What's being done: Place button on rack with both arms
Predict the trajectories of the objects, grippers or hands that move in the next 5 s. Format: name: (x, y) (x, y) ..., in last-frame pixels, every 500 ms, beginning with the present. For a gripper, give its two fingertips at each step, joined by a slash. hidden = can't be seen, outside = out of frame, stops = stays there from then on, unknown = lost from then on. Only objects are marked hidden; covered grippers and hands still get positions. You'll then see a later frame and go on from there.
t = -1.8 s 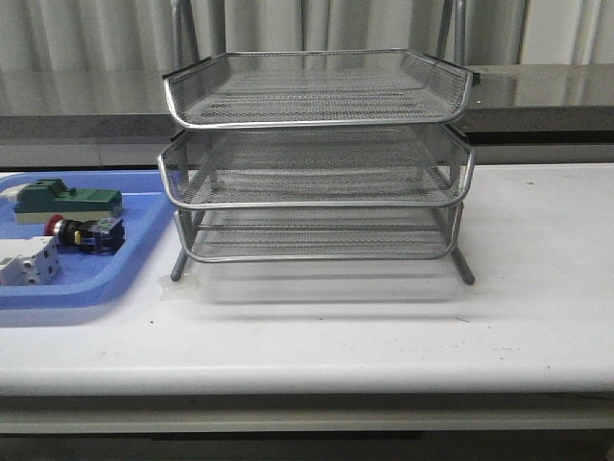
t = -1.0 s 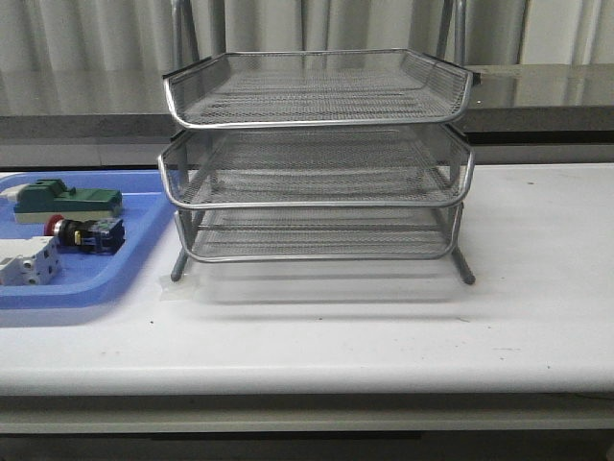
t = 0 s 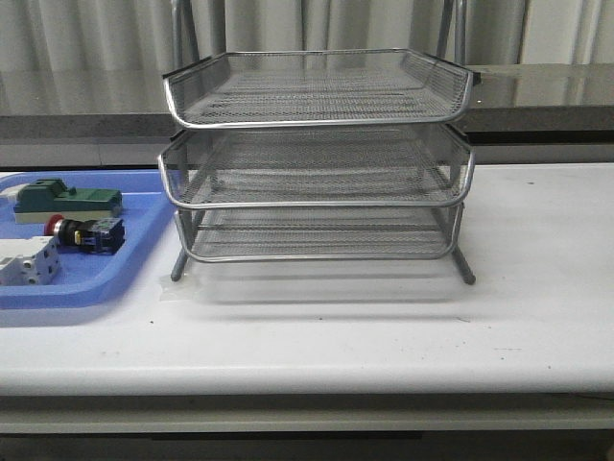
silver wire mesh tray: (316, 168) (316, 168) (316, 168) (316, 168) (315, 167) (315, 168) (315, 187) (315, 205) (315, 216) stops
robot's right gripper: outside outside (502, 127)/(541, 171) (452, 169)/(481, 210) (429, 166)/(453, 203) (434, 189)/(441, 198) (458, 237)/(465, 246) (489, 243)/(509, 267) (534, 283)/(591, 327) outside outside

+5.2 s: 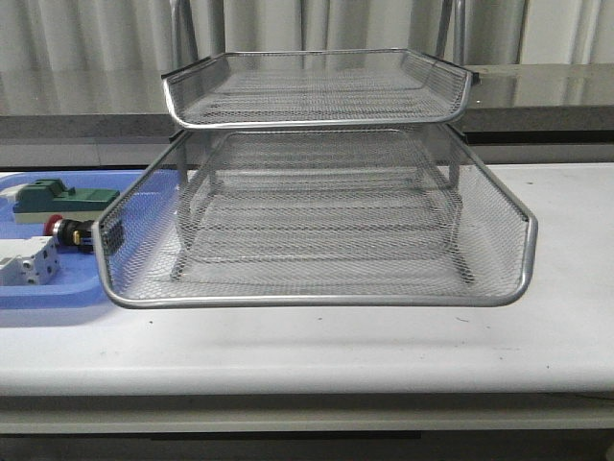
robot's left gripper: outside outside outside outside outside outside outside (49, 146)/(72, 167) (93, 201)/(105, 226) (95, 230)/(106, 254) (90, 236)/(94, 247)

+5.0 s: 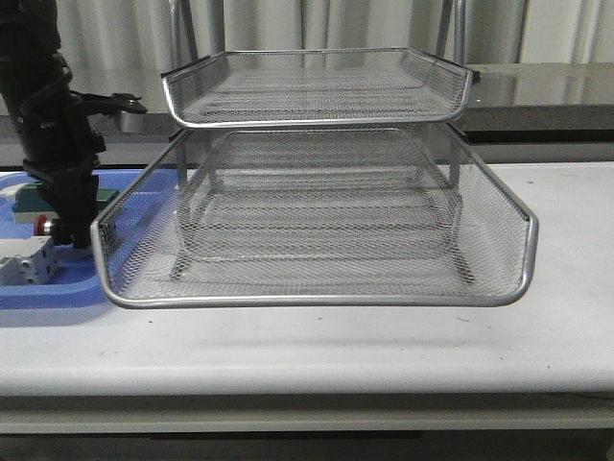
red-capped push button switch: (74, 230) (52, 92) hidden hidden (267, 188) (287, 229) stops
robot's left gripper: (88, 234)/(93, 245) (65, 92)/(75, 101) outside (193, 22)/(203, 28) (288, 171)/(301, 184) (290, 178)/(315, 202) (210, 51)/(238, 61) outside outside outside outside

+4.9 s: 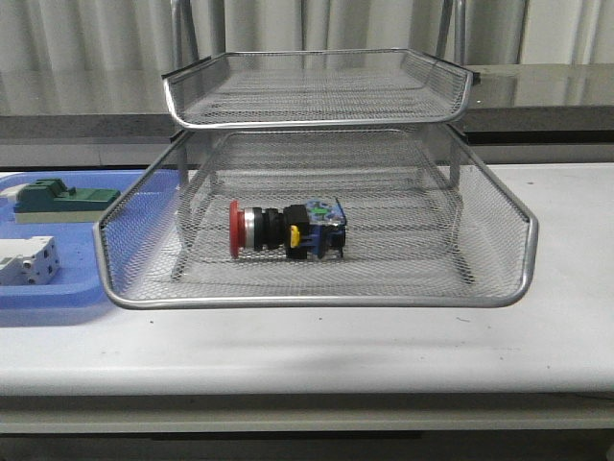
red-capped push button switch: (287, 229) (287, 229) (287, 229) (287, 229) (287, 229) (287, 229) (290, 207) (295, 180) (297, 163) stops
silver wire mesh tray: (315, 216) (315, 216) (315, 216) (315, 216) (315, 216) (315, 216) (315, 200) (316, 179) (317, 167) stops
robot's right gripper: outside outside outside (597, 192)/(597, 192) (380, 369)/(380, 369) (316, 393)/(316, 393) (314, 285)/(314, 285) (320, 241)/(320, 241) (362, 121)/(362, 121) outside outside

